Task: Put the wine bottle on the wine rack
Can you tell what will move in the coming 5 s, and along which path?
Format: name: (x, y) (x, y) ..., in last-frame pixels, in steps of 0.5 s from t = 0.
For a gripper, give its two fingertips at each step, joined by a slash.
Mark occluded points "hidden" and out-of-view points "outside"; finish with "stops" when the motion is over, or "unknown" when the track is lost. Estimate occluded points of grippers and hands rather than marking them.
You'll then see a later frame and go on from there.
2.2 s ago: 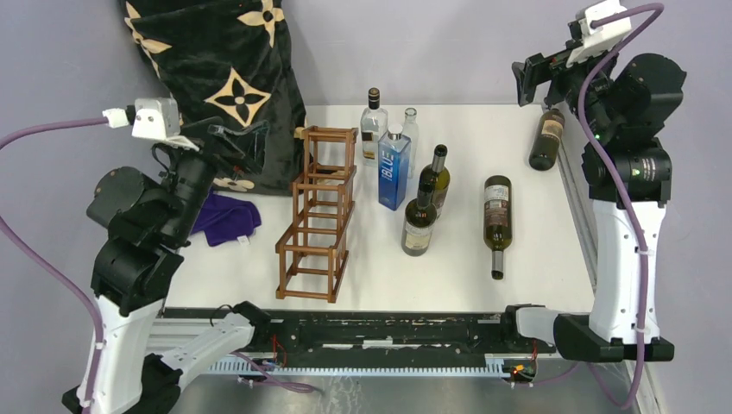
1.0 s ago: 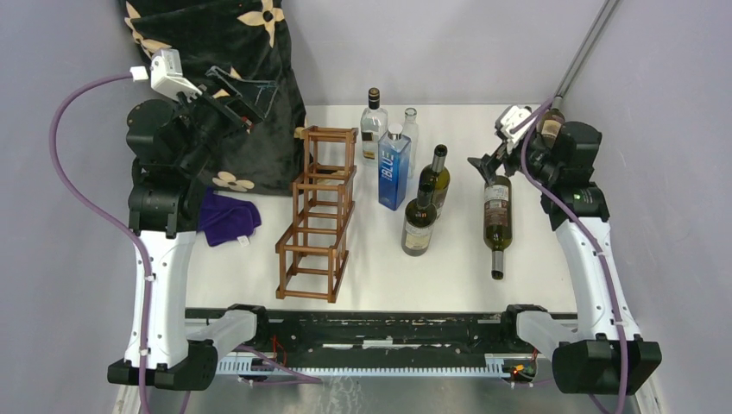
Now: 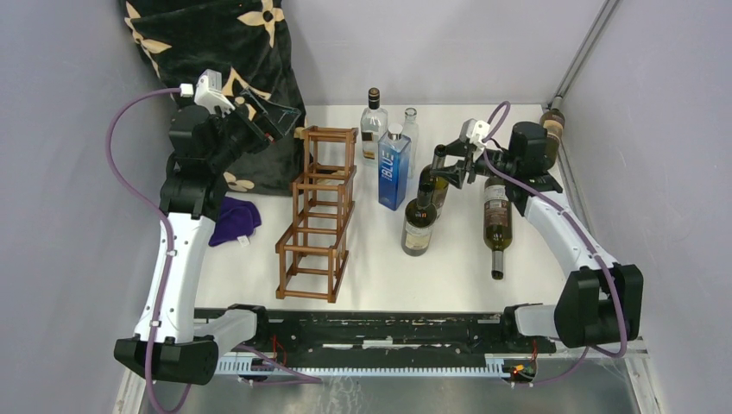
green wine bottle with dark label: (432, 186) (436, 182) (470, 139) (486, 122) (495, 115) (501, 110) stops
robot's left gripper: (274, 125)/(297, 111) (287, 131)/(307, 121) (306, 128)/(326, 123) (313, 131)/(335, 127) (324, 134)/(348, 131) (327, 130)/(352, 128) (336, 135)/(362, 136) (338, 128)/(365, 131) (333, 129)/(359, 132) stops
robot's right gripper: (432, 171)/(438, 151) (434, 163)/(437, 154) (482, 108)/(490, 104) (513, 81)/(522, 79) (504, 81)/(525, 75) (506, 80)/(538, 69) (491, 136)/(518, 107) (453, 221)/(457, 184) (441, 226)/(439, 189) (424, 218)/(428, 182) (415, 202)/(417, 195)

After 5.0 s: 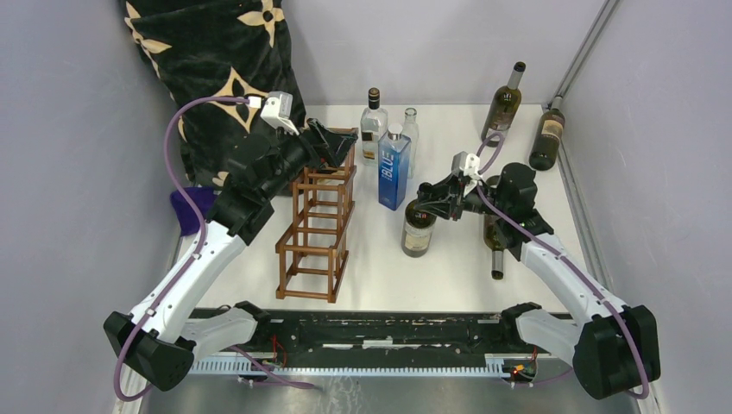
green wine bottle with white label: (419, 223) (432, 179) (445, 136) (455, 104) stops
robot's left gripper: (329, 132)/(355, 134) (329, 135)/(354, 137) (329, 135)/(355, 137) (331, 134)/(357, 135) (331, 133)/(357, 135) (325, 134)/(351, 134) (316, 128)/(345, 125) (344, 119)/(376, 121) (367, 124)/(402, 134) (369, 124)/(404, 134) (374, 119)/(410, 128)
robot's right gripper: (415, 201)/(417, 195) (445, 157)/(450, 149) (459, 90)/(467, 86) (457, 72)/(465, 69) (451, 70)/(473, 61) (459, 62)/(491, 40) (452, 129)/(474, 97) (448, 191)/(465, 160) (447, 204)/(464, 174) stops

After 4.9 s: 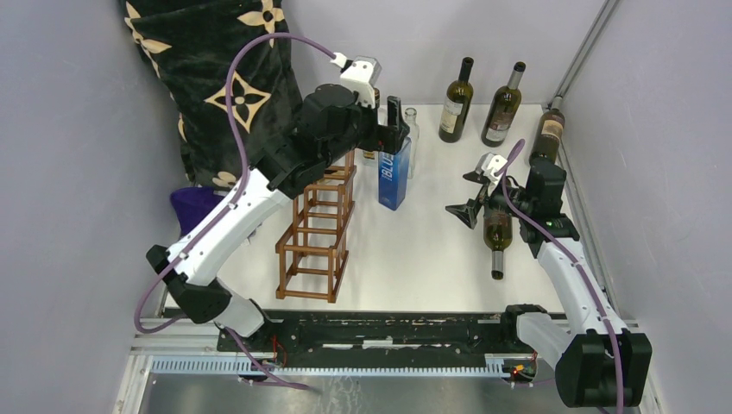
blue square bottle: (393, 169) (393, 169) (393, 169) (393, 169) (408, 179) (421, 183) (431, 184) (441, 185) (449, 179) (464, 153) (478, 126)
robot's left gripper: (372, 120)/(408, 129) (376, 128)/(411, 138) (377, 136)/(411, 147) (385, 143)/(407, 150) (395, 150)/(418, 157) (414, 161)/(437, 169) (426, 156)/(448, 164) (429, 153)/(453, 162) (417, 98)/(451, 107) (386, 125)/(420, 133) (371, 120)/(406, 126)
robot's right gripper: (447, 206)/(463, 177) (447, 205)/(463, 175) (447, 204)/(463, 175) (446, 205)/(462, 175) (435, 199)/(451, 167) (423, 186)/(442, 158) (421, 180)/(440, 156) (425, 175)/(439, 156) (437, 167)/(452, 151) (466, 129)/(485, 120) (473, 102)/(493, 95)

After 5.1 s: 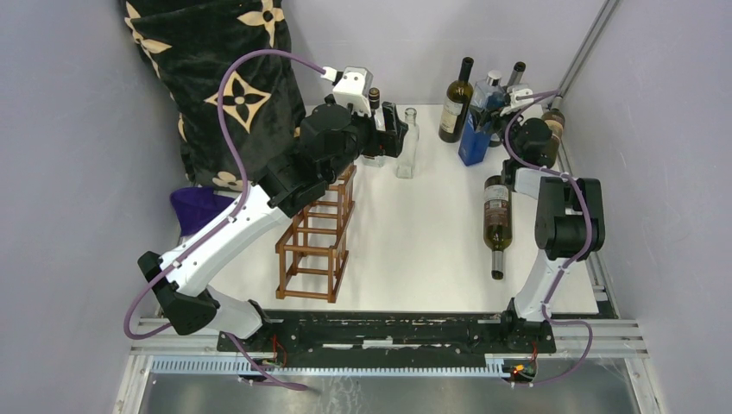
wooden wine rack: (318, 215) (318, 215) (318, 215) (318, 215) (318, 215) (318, 215) (317, 215) (312, 214) (308, 206) stops
robot's left gripper: (370, 120)/(406, 126) (369, 120)/(405, 126) (360, 125)/(397, 132) (336, 139)/(375, 144) (331, 144)/(364, 148) (338, 152)/(361, 156) (349, 155)/(354, 156) (349, 160)/(353, 162) (355, 166)/(359, 168) (355, 164)/(363, 170) (344, 151)/(367, 165)
robot's right gripper: (472, 104)/(493, 97) (474, 104)/(502, 93) (480, 115)/(513, 99) (488, 147)/(518, 126) (469, 192)/(490, 170) (467, 201)/(487, 180) (466, 199)/(486, 179) (466, 200)/(486, 179) (466, 200)/(486, 180) (465, 202)/(485, 181) (465, 207)/(484, 184)

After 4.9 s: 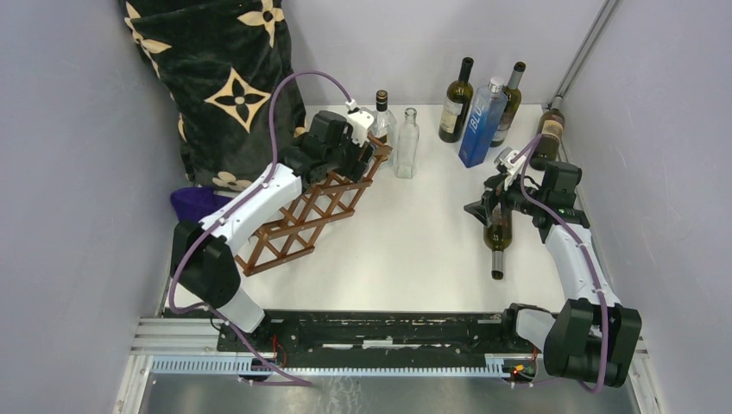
empty clear glass bottle: (407, 145) (407, 145) (407, 145) (407, 145) (407, 145) (407, 145) (407, 145) (412, 150) (428, 168) (446, 193) (452, 206)
robot's left gripper: (346, 155)/(367, 169) (334, 131)/(365, 144) (346, 116)/(376, 126) (343, 114)/(372, 123) (330, 111)/(361, 118) (330, 113)/(363, 122) (331, 115)/(364, 123) (333, 118)/(365, 126) (366, 135)/(389, 153) (418, 185)/(429, 216) (427, 193)/(434, 226)
robot's right gripper: (466, 206)/(484, 183) (466, 208)/(484, 183) (458, 207)/(468, 171) (426, 159)/(434, 123) (404, 128)/(416, 100) (396, 130)/(409, 104) (398, 125)/(407, 108) (402, 123)/(406, 114) (433, 136)/(439, 127) (450, 173)/(456, 162) (450, 182)/(455, 170)

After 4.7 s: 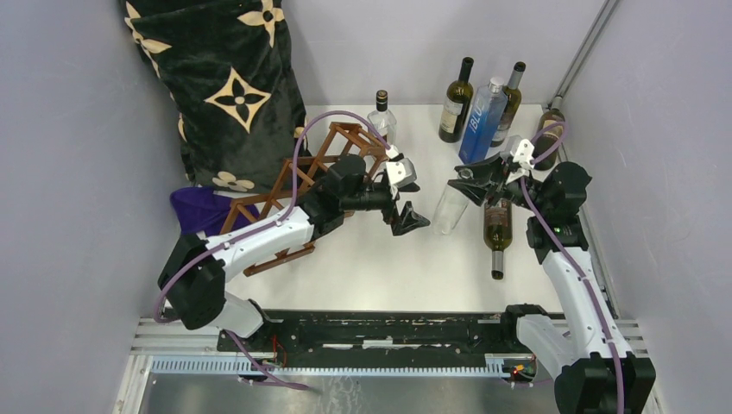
empty clear glass bottle: (453, 204) (451, 207) (450, 204) (450, 199) (449, 196) (441, 206) (430, 214) (422, 215) (415, 216) stops
robot's left gripper: (420, 191)/(429, 222) (430, 192)/(437, 225) (438, 195)/(443, 227) (446, 199)/(449, 228) (449, 200)/(451, 222) (430, 210)/(434, 230) (401, 218)/(402, 239) (395, 215)/(395, 237) (395, 207)/(392, 230) (397, 204)/(394, 226) (400, 214)/(395, 236)
robot's right gripper: (450, 179)/(456, 168) (449, 183)/(454, 171) (449, 181)/(453, 168) (449, 175)/(453, 163) (450, 169)/(454, 156) (455, 166)/(470, 127) (453, 181)/(465, 152) (433, 220)/(440, 199) (426, 241)/(432, 227) (430, 229)/(435, 202) (436, 237)/(436, 200)

